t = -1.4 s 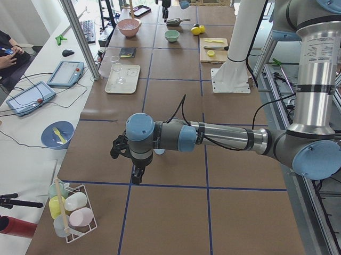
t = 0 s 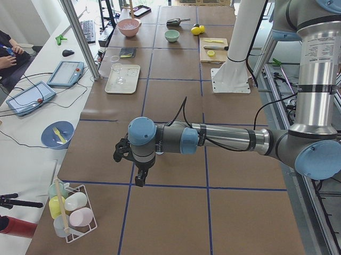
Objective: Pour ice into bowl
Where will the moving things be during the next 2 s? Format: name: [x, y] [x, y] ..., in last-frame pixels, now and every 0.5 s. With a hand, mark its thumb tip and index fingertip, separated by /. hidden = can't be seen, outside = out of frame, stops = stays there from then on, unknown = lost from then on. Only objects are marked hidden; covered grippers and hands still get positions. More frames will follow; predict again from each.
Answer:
human hand on the left: [12, 56]/[16, 58] [18, 57]/[22, 59] [29, 54]/[32, 56] [46, 45]/[49, 45] [56, 39]/[59, 39]
human hand on the right: [12, 49]/[14, 52] [16, 52]/[19, 56] [18, 54]/[22, 58] outside outside

